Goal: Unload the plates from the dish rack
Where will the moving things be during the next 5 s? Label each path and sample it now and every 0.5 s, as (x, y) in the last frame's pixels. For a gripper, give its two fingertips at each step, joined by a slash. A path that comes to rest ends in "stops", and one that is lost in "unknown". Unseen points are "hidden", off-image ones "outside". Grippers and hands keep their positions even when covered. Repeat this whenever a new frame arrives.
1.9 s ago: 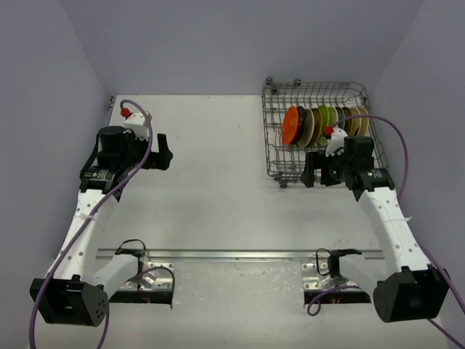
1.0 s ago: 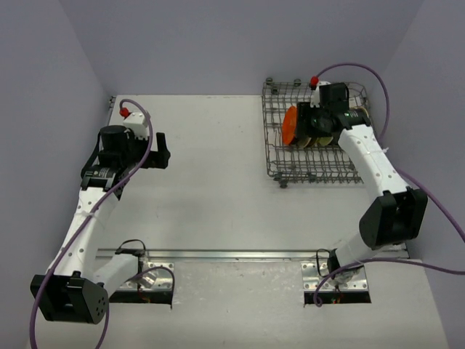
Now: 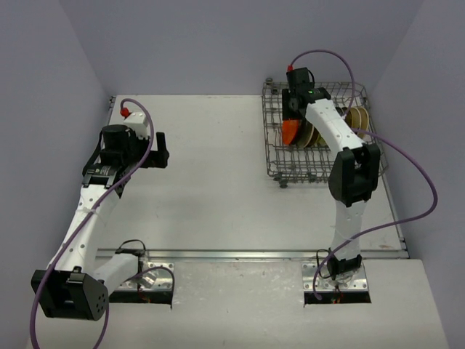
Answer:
orange plate: (291, 125) (291, 125) (290, 125) (288, 125) (286, 118) (275, 99) (243, 126) (219, 147) (211, 148) (187, 138) (181, 147)
robot's left gripper: (142, 150)/(168, 155) (142, 150)/(168, 154) (142, 150)/(168, 154) (142, 150)/(168, 154) (142, 150)/(168, 154) (150, 147)/(175, 153) (185, 137)/(197, 146) (191, 139)/(198, 142) (194, 145)/(196, 146) (173, 139)/(174, 139) (169, 146)/(169, 146)
robot's right gripper: (289, 117)/(300, 117) (290, 122)/(300, 121) (289, 121)/(301, 120) (289, 124)/(294, 123) (294, 119)/(295, 118) (286, 94)/(287, 94) (251, 126)/(252, 126) (230, 145)/(230, 145) (221, 143)/(221, 143) (225, 134)/(241, 131) (259, 130)/(278, 130)

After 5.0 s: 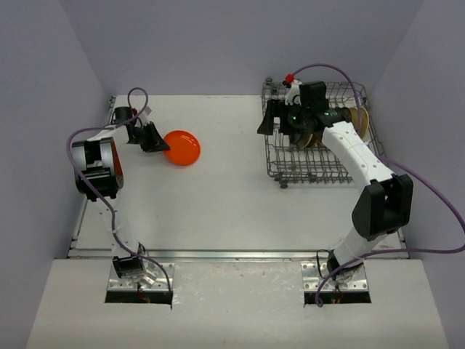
black plate: (298, 126) (298, 126) (298, 126) (298, 126) (298, 126) (298, 126) (297, 109) (269, 102) (233, 132) (219, 143) (211, 147)
robot's left gripper: (169, 148)/(170, 148) (164, 155)/(174, 150) (139, 133)/(160, 131) (130, 129)/(154, 130) (130, 129)/(154, 130) (130, 130)/(153, 130) (130, 129)/(153, 129) (159, 121)/(173, 123) (184, 137)/(191, 137) (192, 140)/(198, 142) (194, 148)/(194, 148)
robot's right gripper: (259, 130)/(279, 130) (265, 129)/(285, 128) (289, 119)/(302, 116) (295, 119)/(305, 117) (301, 118)/(309, 116) (304, 122)/(304, 122) (309, 112)/(309, 112) (282, 104)/(282, 104) (245, 129)/(245, 129) (232, 140)/(232, 140) (225, 145)/(225, 145)

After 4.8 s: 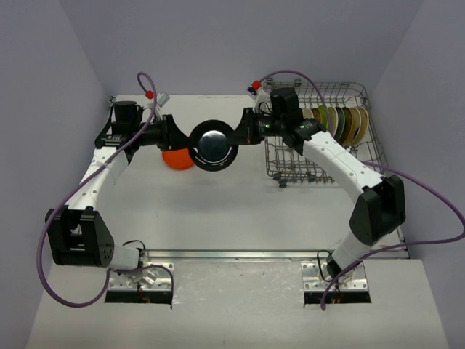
black plate: (213, 145) (208, 152) (182, 143) (179, 148) stops
cream floral plate: (306, 128) (306, 128) (306, 128) (306, 128) (306, 128) (306, 128) (306, 128) (306, 128) (303, 117) (277, 96) (244, 123)
robot's left gripper: (193, 144)/(194, 144) (190, 150)/(190, 150) (167, 146)/(167, 146) (165, 151)/(165, 151) (159, 153)/(167, 148) (131, 135)/(148, 133) (136, 130)/(154, 131) (135, 130)/(153, 131) (134, 130)/(155, 131) (167, 116)/(181, 119) (191, 125)/(201, 128)
robot's right gripper: (227, 141)/(228, 141) (216, 144)/(231, 144) (240, 130)/(260, 132) (242, 132)/(261, 134) (242, 133)/(261, 135) (267, 123)/(288, 122) (309, 125)/(317, 126) (309, 121)/(316, 121) (314, 115)/(314, 115) (296, 88)/(296, 88) (243, 132)/(243, 132)

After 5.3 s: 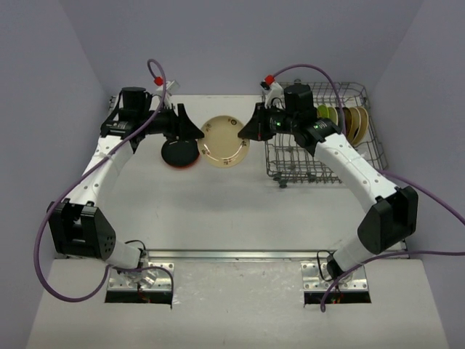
cream floral plate: (223, 141) (219, 145) (188, 143) (180, 152) stops
yellow patterned plate with brown rim: (313, 127) (313, 127) (313, 127) (313, 127) (313, 127) (313, 127) (313, 127) (313, 127) (313, 127) (295, 85) (259, 128)
robot's left gripper: (198, 133)/(204, 135) (202, 139)/(202, 139) (173, 141)/(173, 141) (166, 153)/(166, 153) (161, 148)/(164, 147) (148, 147)/(162, 144) (144, 133)/(161, 134) (148, 137)/(165, 138) (148, 137)/(165, 138) (153, 136)/(170, 137) (184, 131)/(195, 137)
robot's right gripper: (239, 134)/(239, 134) (235, 137)/(236, 137) (240, 129)/(259, 126) (250, 128)/(270, 126) (250, 129)/(270, 127) (258, 125)/(280, 123) (311, 117)/(316, 117) (318, 119)/(323, 120) (321, 125)/(321, 125) (310, 86)/(311, 86) (271, 128)/(271, 128)

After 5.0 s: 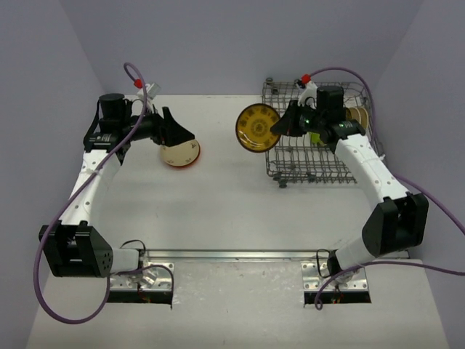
yellow patterned plate with brown rim: (259, 128) (235, 145) (219, 155) (204, 140) (180, 142) (177, 146) (178, 150) stops
robot's left gripper: (184, 131)/(195, 137) (198, 144)/(208, 149) (203, 149)/(205, 150) (187, 139)/(187, 139) (165, 143)/(165, 143) (162, 146)/(162, 146) (151, 147)/(166, 142) (128, 114)/(156, 115) (129, 116)/(158, 118) (129, 116)/(158, 119) (133, 116)/(161, 120)
robot's right gripper: (271, 128)/(271, 128) (241, 150)/(241, 150) (233, 153)/(233, 153) (237, 142)/(254, 140) (259, 134)/(277, 135) (257, 136)/(275, 136) (257, 134)/(275, 135) (289, 114)/(314, 115) (314, 114)/(331, 116) (316, 114)/(329, 116) (323, 121)/(324, 121)

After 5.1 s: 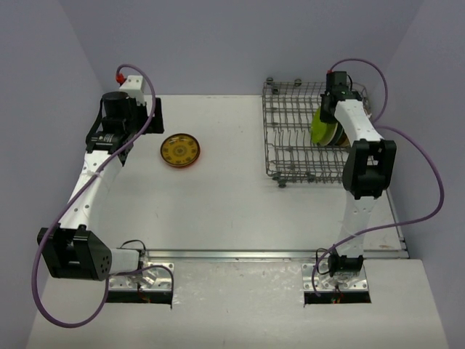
lime green plate: (320, 124) (298, 97) (241, 145) (222, 161) (221, 167) (220, 169) (211, 164) (188, 151) (179, 147) stops
robot's left gripper: (134, 117)/(161, 120) (143, 118)/(170, 121) (188, 134)/(200, 138) (194, 151)/(201, 154) (180, 145)/(189, 148) (200, 159)/(205, 163) (201, 164)/(201, 164) (169, 151)/(169, 151) (167, 149)/(167, 149) (155, 148)/(171, 142) (126, 132)/(150, 133)
robot's right gripper: (326, 121)/(327, 121) (316, 92)/(316, 92) (251, 146)/(251, 146) (230, 153)/(231, 153) (235, 163)/(235, 163) (231, 160)/(232, 160) (226, 162)/(239, 157) (250, 142)/(268, 140) (249, 145)/(265, 143) (249, 145)/(264, 144) (273, 130)/(289, 128)

